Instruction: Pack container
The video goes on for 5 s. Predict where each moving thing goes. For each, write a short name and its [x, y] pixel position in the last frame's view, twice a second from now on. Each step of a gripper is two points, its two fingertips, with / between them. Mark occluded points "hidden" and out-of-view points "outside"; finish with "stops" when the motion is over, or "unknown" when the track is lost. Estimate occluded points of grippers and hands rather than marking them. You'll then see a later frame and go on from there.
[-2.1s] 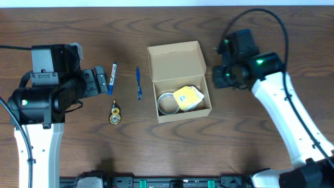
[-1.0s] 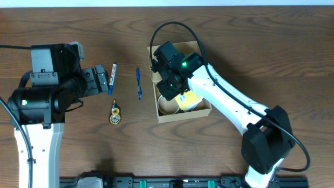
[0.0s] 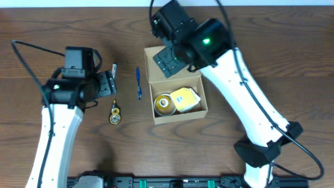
blue and white marker: [112, 78] [112, 78] [112, 78] [112, 78] [112, 78] [112, 78] hidden hidden [133, 56] [163, 77] [187, 96]
robot's left gripper: [87, 87]/[110, 82] [96, 85]/[118, 80] [99, 92]/[119, 90] [99, 88]/[113, 86] [100, 90]/[114, 88] [106, 92]/[112, 90] [108, 91]/[110, 91] [110, 93]/[111, 93] [135, 78]/[137, 78] [168, 95]/[170, 96] [172, 108]/[174, 110]
robot's right gripper: [164, 64]/[185, 49] [180, 52]/[206, 37] [183, 52]/[210, 35] [182, 52]/[210, 36] [181, 52]/[209, 36] [180, 53]/[207, 37] [180, 53]/[207, 37] [180, 51]/[208, 35] [188, 42]/[217, 28] [209, 34]/[239, 23] [226, 30]/[257, 24]

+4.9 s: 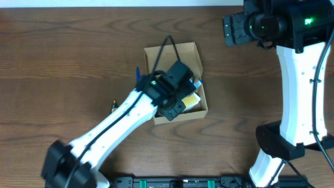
cardboard box with lid: [176, 83] [175, 86] [173, 91] stops
blue and white marker: [187, 93] [187, 107] [187, 111] [183, 113] stops
robot's left gripper: [171, 104]/[173, 106] [170, 115]/[171, 117] [167, 107]/[175, 120] [162, 78]/[171, 87] [123, 72]/[133, 75] [119, 103]/[129, 103] [115, 113]/[127, 111] [109, 121]/[120, 118] [109, 114]/[123, 112] [108, 111]/[123, 110] [105, 115]/[120, 114]
robot's right gripper: [226, 31]/[257, 24] [259, 18]/[295, 17] [288, 17]/[322, 22] [275, 26]/[306, 31] [263, 37]/[290, 41] [258, 37]/[285, 40] [253, 38]/[279, 40] [248, 39]/[274, 40] [247, 39]/[273, 40] [243, 40]/[270, 40] [243, 40]/[270, 41]

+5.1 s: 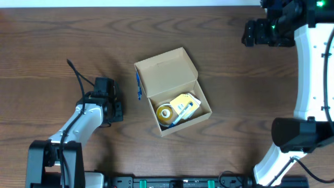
cardboard box with lid: [173, 91] [173, 91] [173, 91] [173, 91] [173, 91] [173, 90] [173, 90] [173, 90] [186, 88] [190, 87] [190, 87]
small yellow tape roll: [165, 113] [165, 113] [165, 113] [165, 113] [165, 112] [164, 112] [164, 112] [164, 112] [174, 109] [177, 107] [177, 107]
blue and white marker: [182, 114] [182, 114] [182, 114] [182, 114] [182, 114] [182, 114] [182, 114] [182, 114] [190, 113] stops
yellow correction tape dispenser: hidden hidden hidden [169, 88] [177, 98] [177, 101] [177, 101] [177, 101] [186, 100] [190, 99] [190, 99]
yellow sticky note pack: [185, 105] [185, 105] [185, 105] [185, 105] [185, 105] [186, 105] [186, 105] [186, 105] [197, 104] [200, 104] [200, 104]
large clear tape ring: [168, 115] [168, 115] [168, 115] [168, 115] [167, 114] [166, 113] [166, 113] [166, 113] [176, 111] [180, 109] [180, 109]
robot's left gripper: [107, 115]/[118, 114] [109, 114]/[120, 113] [123, 80]/[134, 82] [163, 91]/[172, 99] [170, 99]/[179, 107] [169, 88]/[180, 98] [123, 67]/[140, 70] [126, 101]/[133, 101] [151, 100]/[159, 100] [131, 97]/[147, 95] [126, 92]/[141, 90]

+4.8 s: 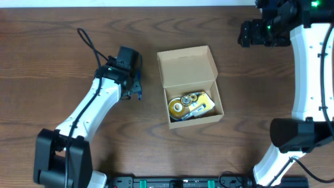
blue pen: [139, 84] [139, 84] [138, 84] [138, 81] [145, 75] [179, 88] [188, 101] [193, 109] stops
robot's left gripper: [120, 88]/[134, 85] [134, 91]/[143, 91] [135, 89]/[141, 89] [138, 91]/[138, 91] [139, 73]/[140, 73] [181, 94]/[182, 95] [184, 106]/[184, 107] [180, 91]/[184, 98] [159, 54]/[164, 57] [127, 74]/[133, 75] [145, 67]/[152, 67]
robot's right gripper: [239, 41]/[265, 40] [238, 41]/[264, 41] [227, 44]/[253, 42] [226, 43]/[252, 40] [227, 42]/[254, 39] [227, 43]/[254, 40] [227, 44]/[254, 42] [224, 45]/[250, 42] [233, 53]/[239, 53] [232, 63]/[232, 63] [213, 73]/[213, 73]

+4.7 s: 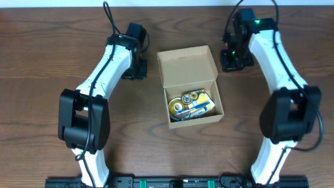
cardboard box with lid: [190, 87] [193, 83] [195, 79] [197, 76] [199, 78] [198, 80] [198, 82] [186, 85] stops
small yellow tape roll: [177, 107] [181, 105] [185, 103] [189, 101] [188, 103] [188, 104] [188, 104] [176, 107] stops
yellow correction tape dispenser: [191, 97] [194, 94] [198, 90] [200, 88] [197, 90] [197, 90] [197, 90] [185, 92] stops
blue pen: [193, 109] [196, 106] [199, 104] [202, 102] [202, 103] [197, 101] [197, 101] [185, 104] stops
yellow sticky note pack: [200, 104] [205, 101] [210, 98] [213, 96] [211, 98] [210, 98] [210, 98] [199, 100] stops
large clear tape ring: [180, 109] [184, 107] [188, 104] [191, 103] [191, 105] [191, 105] [191, 105] [178, 108] stops
robot's left gripper: [131, 76]/[138, 76] [151, 64]/[158, 64] [155, 62]/[161, 61] [157, 64]/[164, 63] [158, 65]/[165, 64] [153, 68]/[159, 67] [146, 74]/[153, 74] [145, 72]/[152, 71] [144, 74]/[150, 73] [137, 76]/[141, 75] [141, 68]/[146, 67]
robot's right gripper: [227, 70]/[227, 70] [211, 70]/[211, 70] [215, 66]/[215, 66] [218, 55]/[218, 55] [222, 56]/[222, 56] [226, 67]/[226, 67] [231, 82]/[231, 82] [217, 87]/[217, 87] [230, 79]/[230, 79] [245, 74]/[245, 74] [245, 60]/[245, 60]

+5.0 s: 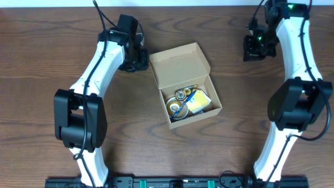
cardboard box with lid: [185, 85] [187, 85] [189, 86] [190, 86] [190, 86] [191, 87] [191, 89] [191, 86] [189, 85] stops
robot's left gripper: [141, 68]/[146, 67] [151, 65]/[157, 65] [153, 64]/[159, 64] [142, 68]/[148, 68] [147, 71]/[147, 71] [152, 62]/[152, 62] [162, 66]/[162, 66] [156, 60]/[156, 60] [153, 63]/[153, 63] [152, 65]/[153, 65] [155, 65]/[155, 65]
robot's right gripper: [245, 60]/[245, 60] [246, 58]/[246, 58] [246, 59]/[246, 59] [244, 61]/[244, 61] [224, 65]/[224, 65] [222, 56]/[222, 56] [214, 68]/[214, 68] [211, 70]/[211, 70] [206, 68]/[206, 68] [207, 59]/[207, 59] [211, 62]/[211, 62]

